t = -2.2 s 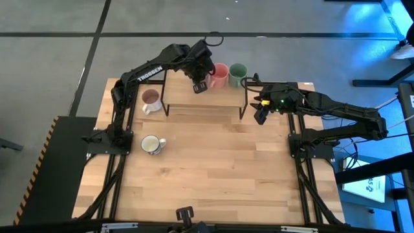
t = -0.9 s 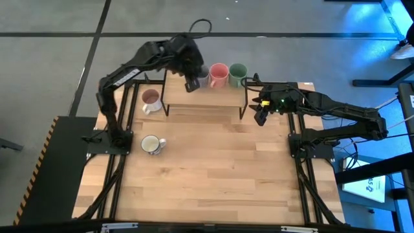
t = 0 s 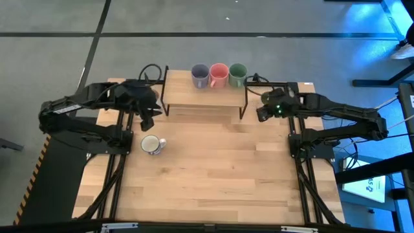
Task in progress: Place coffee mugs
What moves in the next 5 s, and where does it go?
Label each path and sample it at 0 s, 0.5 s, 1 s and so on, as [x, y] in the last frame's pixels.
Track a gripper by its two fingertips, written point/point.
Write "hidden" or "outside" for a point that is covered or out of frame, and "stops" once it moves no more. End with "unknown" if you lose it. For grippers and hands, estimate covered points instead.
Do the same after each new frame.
white mug with green interior: [267, 102] [267, 102] [268, 100] [268, 100] [264, 107] [259, 122] [251, 135] [241, 129] [234, 106] [234, 100] [234, 95]
robot's right gripper: [259, 109]/[264, 107] [259, 111]/[267, 113] [261, 108]/[267, 110] [265, 108]/[267, 109] [263, 115]/[264, 115] [261, 133]/[262, 133] [258, 145]/[259, 145] [248, 140]/[248, 139] [238, 117]/[239, 116] [236, 107]/[238, 107] [236, 106]/[238, 106]

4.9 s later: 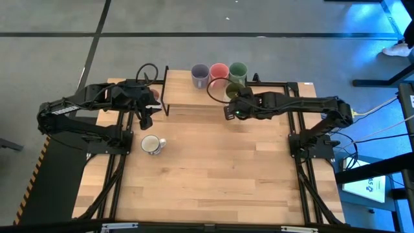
blue and white striped mug: [152, 145] [152, 145] [152, 145] [152, 145] [153, 145] [154, 145] [155, 144] [168, 138] [179, 137] [182, 138] [186, 133]
robot's left gripper: [161, 105]/[162, 109] [161, 105]/[162, 110] [161, 105]/[162, 110] [160, 120]/[160, 124] [151, 132]/[152, 136] [151, 134]/[152, 138] [153, 137]/[153, 138] [168, 129]/[168, 129] [180, 127]/[180, 127] [185, 127]/[184, 128] [183, 119]/[183, 123]
robot's right gripper: [237, 106]/[238, 105] [236, 103]/[238, 103] [234, 103]/[240, 102] [227, 116]/[235, 110] [218, 136]/[224, 129] [217, 136]/[223, 129] [217, 135]/[223, 128] [200, 136]/[203, 128] [191, 137]/[194, 128] [190, 138]/[191, 132] [193, 132]/[193, 131]

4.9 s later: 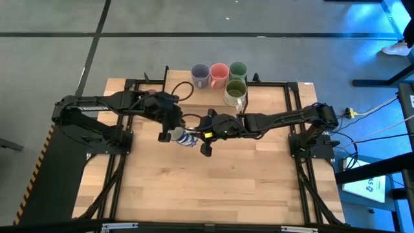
blue and white striped mug: [184, 137] [197, 118] [206, 105] [213, 95] [213, 91] stops
robot's left gripper: [185, 123]/[184, 126] [169, 103]/[171, 109] [162, 100]/[163, 107] [162, 100]/[163, 107] [162, 100]/[163, 107] [162, 100]/[163, 107] [162, 100]/[163, 107] [163, 100]/[164, 107] [187, 105]/[187, 111] [199, 92]/[199, 92] [198, 84]/[198, 84]
robot's right gripper: [191, 133]/[191, 132] [203, 120]/[204, 119] [217, 102]/[218, 102] [216, 101]/[218, 101] [216, 98]/[218, 98] [215, 97]/[218, 97] [209, 99]/[218, 98] [208, 101]/[218, 99] [216, 102]/[224, 96] [226, 102]/[234, 96] [226, 102]/[234, 96]

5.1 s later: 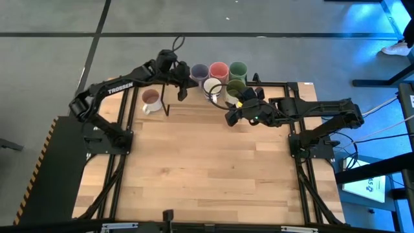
white mug with pink interior: [151, 101] [151, 101] [151, 101] [151, 101] [151, 101] [151, 101] [151, 101] [151, 101] [150, 100] [148, 90] [153, 81]
robot's left gripper: [198, 85]/[198, 85] [198, 81]/[198, 81] [197, 78]/[197, 78] [178, 79]/[178, 79] [144, 89]/[148, 92] [143, 105]/[148, 107] [142, 107]/[147, 108] [143, 107]/[147, 109] [144, 107]/[146, 108] [140, 98]/[142, 99] [137, 79]/[140, 79]

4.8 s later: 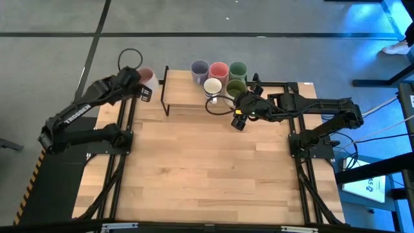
white mug with pink interior: [147, 80] [162, 81] [177, 83] [185, 89] [190, 91] stops
robot's left gripper: [138, 87]/[140, 88] [143, 75]/[145, 76] [166, 88]/[168, 89] [176, 96]/[178, 97] [182, 98]/[185, 99] [183, 96]/[187, 98] [186, 97]/[191, 98] [183, 89]/[187, 92] [182, 111]/[182, 112] [167, 118]/[167, 119] [167, 128]/[167, 128]
robot's right gripper: [230, 108]/[236, 98] [230, 106]/[236, 97] [231, 104]/[236, 95] [231, 103]/[237, 94] [230, 102]/[236, 93] [230, 102]/[236, 93] [230, 102]/[236, 93] [229, 103]/[235, 94] [225, 117]/[226, 109] [243, 114]/[243, 112] [253, 127]/[252, 124]

